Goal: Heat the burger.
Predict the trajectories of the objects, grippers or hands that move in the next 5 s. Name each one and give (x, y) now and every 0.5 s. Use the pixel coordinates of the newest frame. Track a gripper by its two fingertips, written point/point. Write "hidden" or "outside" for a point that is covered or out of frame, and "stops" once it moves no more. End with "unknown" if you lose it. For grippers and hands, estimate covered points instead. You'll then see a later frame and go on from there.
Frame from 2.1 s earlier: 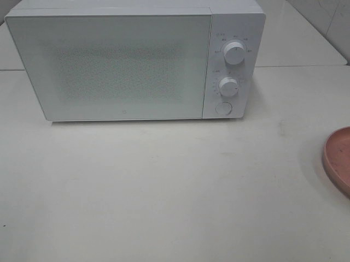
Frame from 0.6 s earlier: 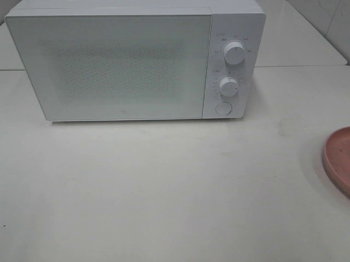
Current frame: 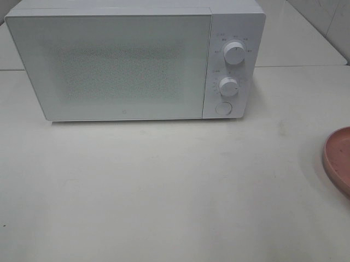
black gripper: outside outside outside (313, 97)/(316, 94) (277, 111)/(281, 107) (249, 119)/(252, 115) (240, 132)/(243, 129) (247, 126)/(250, 123) (256, 125)/(257, 126) (261, 129)/(261, 135) (256, 130)/(257, 135)

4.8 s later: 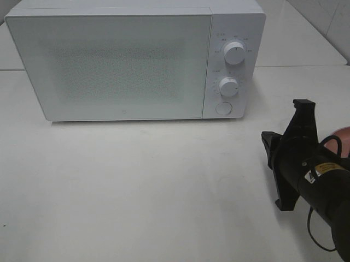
black gripper: (263, 133)/(264, 138) (247, 125)/(247, 130) (230, 117)/(230, 122) (219, 111)/(219, 116) (219, 105)/(219, 109) (215, 105)/(215, 110) (219, 104)/(219, 108) stops

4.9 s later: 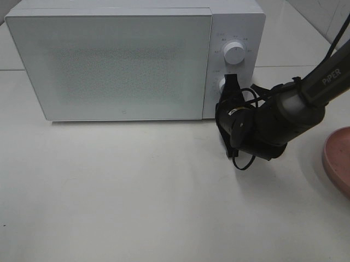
white microwave door: (114, 67) (101, 99) (70, 123) (67, 125) stops
black gripper: (220, 105)/(220, 109) (219, 104)/(219, 109) (219, 104)/(219, 109) (220, 104)/(220, 109) (220, 104)/(220, 108) (222, 104)/(222, 109) (227, 109)/(227, 114) (229, 119)/(229, 123) (237, 135)/(246, 135) (248, 152)/(267, 147) (262, 164)/(290, 156)

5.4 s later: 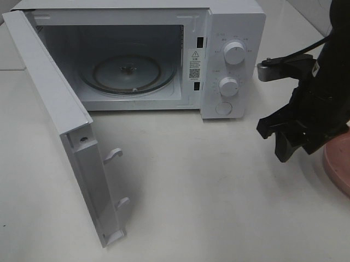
pink plate: (343, 162) (343, 162) (343, 162) (343, 162) (343, 162) (343, 162) (345, 159) (347, 153) (348, 142) hidden hidden
black gripper: (282, 162)/(310, 153) (311, 163)/(345, 155) (323, 158)/(349, 152) (313, 172)/(349, 166) (314, 184)/(349, 174) (322, 188)/(346, 179) (334, 183)/(341, 178) (336, 178)/(343, 172) (338, 170)/(345, 164) (341, 172)/(347, 166) (339, 184)/(345, 177)

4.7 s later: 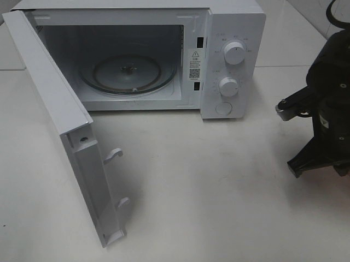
pink plate: hidden hidden (346, 145) (327, 150) (306, 151) (281, 140) (244, 134) (220, 131) (210, 133) (191, 132) (185, 126)
burger: hidden hidden hidden hidden (317, 122) (285, 110) (237, 103) (207, 101) (191, 103) (171, 102) (164, 96)
black gripper: (342, 176)/(348, 170) (336, 189)/(342, 182) (332, 177)/(336, 166) (323, 169)/(326, 156) (313, 151)/(316, 138) (297, 133)/(300, 120) (264, 126)/(265, 113) (241, 123)/(241, 111) (231, 123)/(230, 111) (215, 121)/(214, 108) (212, 111)/(210, 99)

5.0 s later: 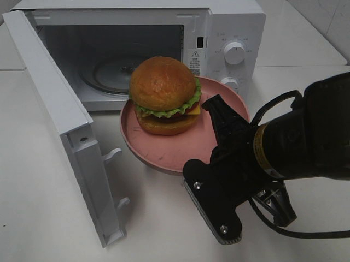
pink plate: (185, 126) (183, 122) (177, 123) (178, 114) (172, 115) (159, 110) (144, 100) (132, 94) (126, 82) (126, 72) (126, 64)
burger: (165, 96) (164, 94) (158, 96) (160, 87) (154, 89) (145, 85) (131, 78) (122, 73) (120, 60) (124, 50) (125, 44)
black gripper: (212, 110)/(211, 98) (213, 99)/(212, 88) (213, 94)/(212, 83) (216, 87)/(214, 76) (206, 88)/(205, 78) (190, 83)/(189, 73) (172, 75)/(171, 65) (160, 69)/(159, 60) (153, 56)/(152, 48) (149, 46)/(148, 38) (147, 39)/(146, 31)

